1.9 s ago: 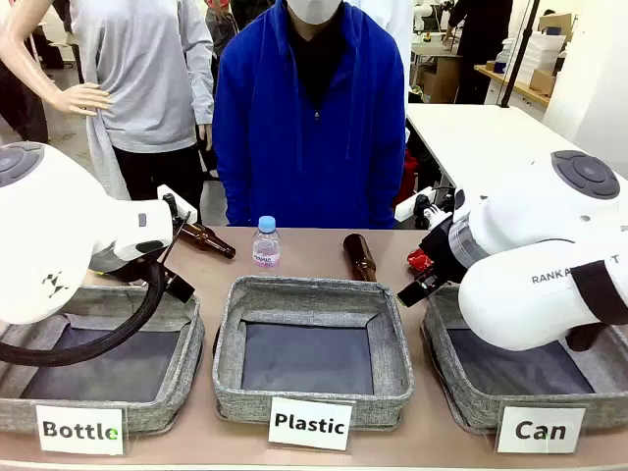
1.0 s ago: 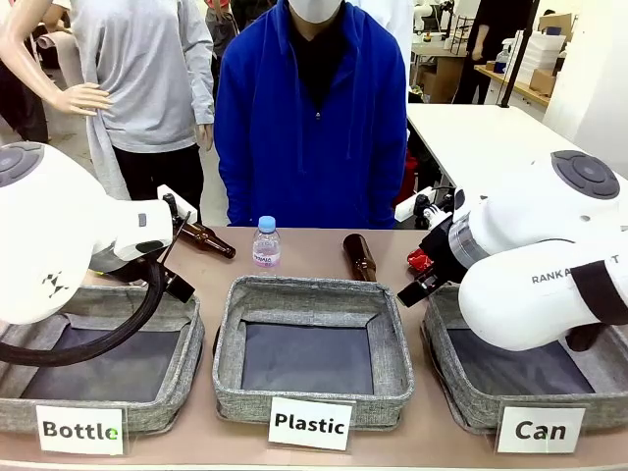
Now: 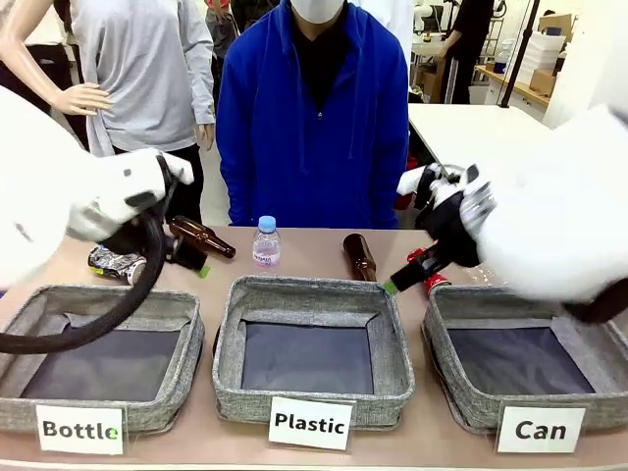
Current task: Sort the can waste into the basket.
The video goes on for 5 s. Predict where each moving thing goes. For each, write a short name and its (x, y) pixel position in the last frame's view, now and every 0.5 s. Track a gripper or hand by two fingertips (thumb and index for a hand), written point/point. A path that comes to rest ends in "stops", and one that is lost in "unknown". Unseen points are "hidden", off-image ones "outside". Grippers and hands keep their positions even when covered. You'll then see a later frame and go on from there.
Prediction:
small plastic bottle with blue cap: (266, 251) (266, 251) (266, 251) (266, 251) (266, 251) (266, 251) (274, 232) (277, 269) (270, 338) (272, 356) (276, 357)
hand on the left: outside outside outside (257, 225)/(247, 231) (271, 174)/(267, 184) (291, 221)/(267, 235) (291, 203)/(279, 214) (291, 252)/(277, 274) (287, 335)/(257, 360) (279, 238)/(269, 251) (271, 200)/(266, 211)
robot's left gripper: (207, 268)/(168, 258) (61, 128)/(58, 167) outside outside outside outside (46, 188)/outside (70, 191)/(27, 187) (86, 233)/(55, 228) (100, 261)/(74, 240) (90, 272)/(103, 241)
robot's right gripper: (422, 268)/(389, 283) (553, 214)/(549, 176) outside outside stops

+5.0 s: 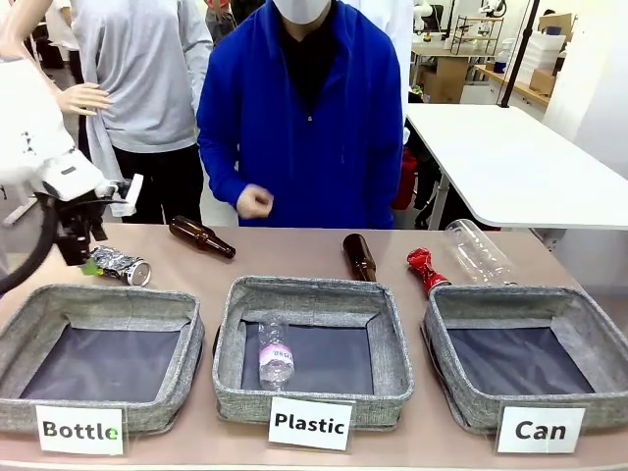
brown glass bottle: (201, 236) (201, 236) (201, 236) (201, 236) (201, 236) (207, 225) (185, 209) (144, 287) (148, 343) (152, 351) (152, 351)
hand on the left: (271, 200)/(266, 211) outside (240, 213)/(237, 222) (230, 216)/(219, 226) (217, 230)/(202, 246) (218, 219)/(205, 240) (198, 202)/(177, 224) (168, 286)/(121, 306) (167, 347)/(121, 362) (188, 255)/(168, 267) (252, 198)/(247, 208)
robot's left gripper: (90, 272)/(103, 241) (81, 259)/(106, 229) (83, 258)/(109, 228) (89, 277)/(116, 247) (99, 284)/(125, 256) (18, 260)/(49, 221) outside outside outside outside outside

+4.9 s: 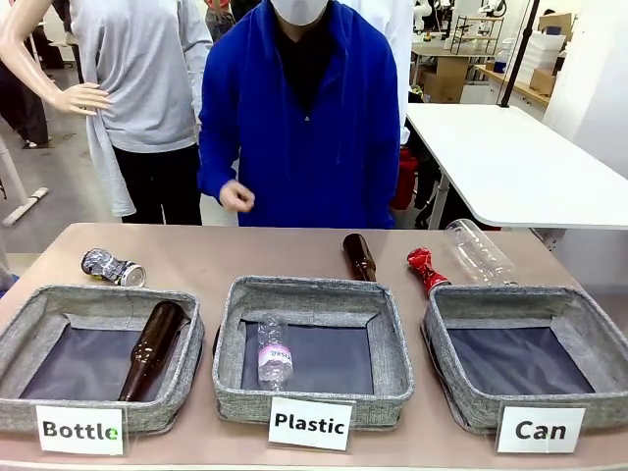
crushed black and silver can: (113, 268) (113, 268) (113, 268) (113, 268) (113, 268) (113, 268) (113, 269) (113, 257) (84, 246) (39, 240) (99, 251)
large clear plastic bottle: (481, 256) (481, 256) (481, 256) (481, 256) (481, 256) (481, 256) (481, 256) (480, 251) (426, 262) (336, 285) (316, 319)
hand on the right: outside outside outside outside outside (359, 198)/(358, 209) (419, 222)/(433, 230) (451, 235)/(486, 237) (408, 242)/(442, 252) (344, 258)/(366, 282) (336, 258)/(346, 277)
robot's left gripper: outside (16, 250)/(62, 230) (68, 255)/(101, 235) (80, 262)/(110, 241) (96, 279)/(121, 253) (96, 287)/(121, 260) (107, 279)/(113, 274) (104, 274)/(115, 262) (90, 248)/(99, 234) (15, 267)/(33, 246) (55, 272)/(72, 252)

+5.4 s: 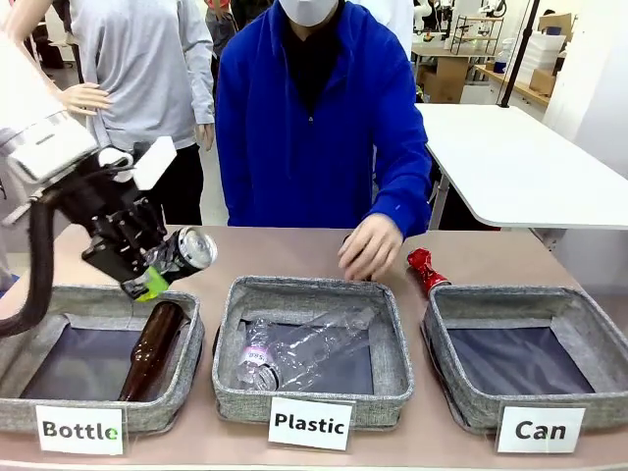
crushed black and silver can: (169, 263) (112, 236) (237, 233) (432, 216) (484, 270) (514, 304) (521, 335) (522, 367) stops
brown glass bottle: (360, 260) (360, 260) (360, 260) (360, 260) (360, 260) (360, 260) (360, 260) (360, 260) (342, 241) (281, 220) (190, 279)
hand on the left: outside outside outside outside outside outside outside (372, 239)/(362, 267) (353, 231)/(349, 256) (292, 208)/(282, 231) (211, 265)/(179, 287)
hand on the right: (339, 254)/(341, 266) (452, 198)/(463, 203) outside outside outside outside outside outside outside outside outside
robot's left gripper: (163, 288)/(175, 270) (114, 263)/(121, 245) (251, 257)/(251, 240) (432, 240)/(421, 225) (490, 296)/(477, 279) (517, 328)/(506, 308) (520, 334)/(505, 300) (529, 324)/(509, 286) (561, 304)/(533, 271) (418, 201)/(398, 184) (364, 225)/(351, 199)

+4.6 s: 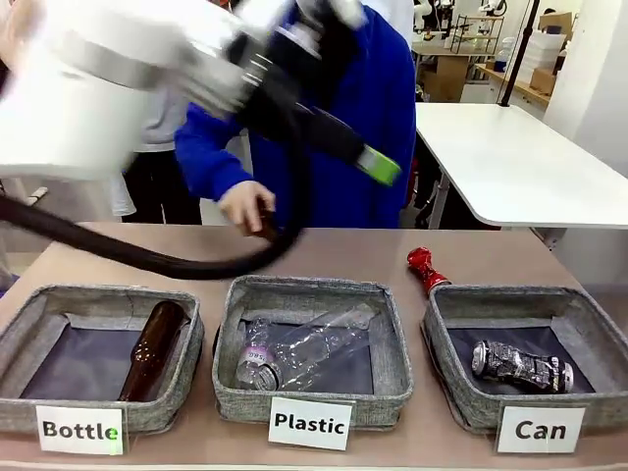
brown glass bottle: (259, 219) (173, 294) (107, 353) (118, 351) stops
hand on the left: (273, 208)/(257, 230) (195, 279)/(159, 302) (134, 337)/(83, 360) (141, 282)/(113, 301) (150, 201)/(146, 211) outside outside outside outside outside outside
robot's left gripper: (378, 168)/(360, 154) (401, 261)/(385, 229) (439, 282)/(418, 251) (439, 267)/(416, 239) (388, 235)/(364, 214) (166, 177)/(162, 185) outside outside outside stops
robot's right gripper: outside outside outside outside outside (493, 252)/(509, 202) (510, 236)/(530, 183) (506, 240)/(525, 187) (506, 241)/(525, 187) (504, 243)/(511, 197) (504, 216)/(469, 204)

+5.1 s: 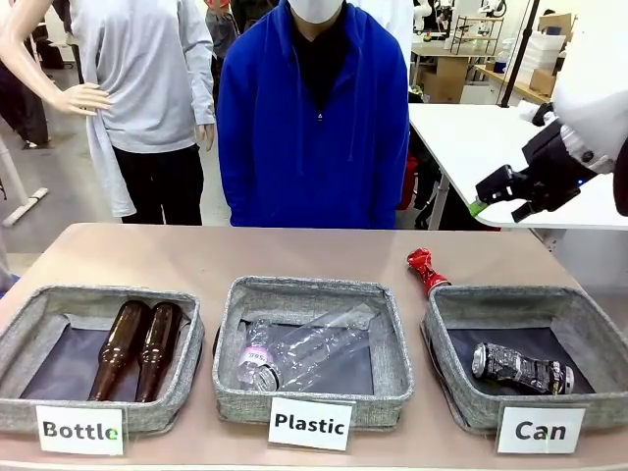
crushed red can: (429, 273) (429, 273) (429, 273) (429, 273) (429, 273) (429, 273) (429, 273) (438, 267) (442, 254) (477, 232) (527, 244)
robot's right gripper: (511, 219)/(472, 210) (517, 227)/(476, 221) (487, 234)/(447, 240) (456, 254)/(419, 261) (446, 269)/(411, 278) (444, 271)/(412, 282) (439, 274)/(415, 282) (433, 275)/(424, 278) (430, 271)/(430, 271) (452, 227)/(452, 227) (527, 292)/(527, 292)

